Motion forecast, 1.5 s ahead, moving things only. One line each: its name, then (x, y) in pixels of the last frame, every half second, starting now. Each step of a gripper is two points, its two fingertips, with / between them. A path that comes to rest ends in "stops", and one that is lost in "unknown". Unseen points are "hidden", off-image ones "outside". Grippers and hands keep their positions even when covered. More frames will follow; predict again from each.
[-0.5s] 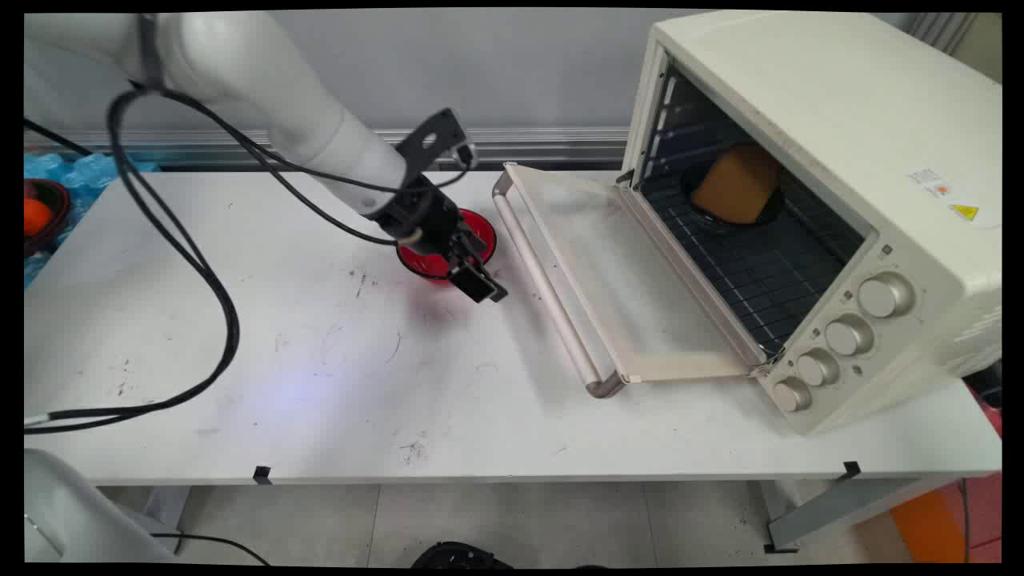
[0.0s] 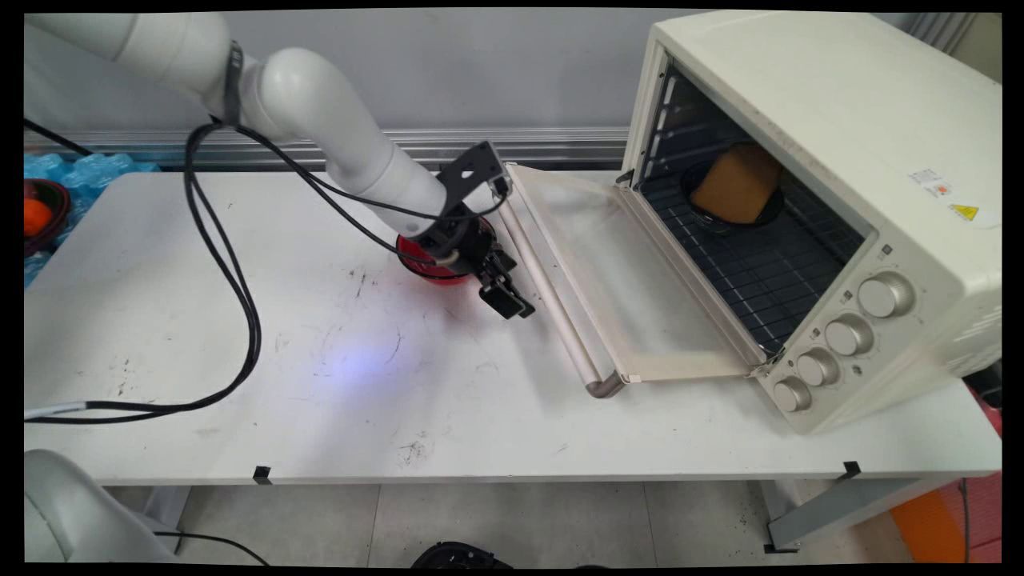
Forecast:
black robot gripper: (528, 314)/(512, 315) (541, 313)/(528, 313) (540, 304)/(527, 303) (546, 294)/(534, 294)

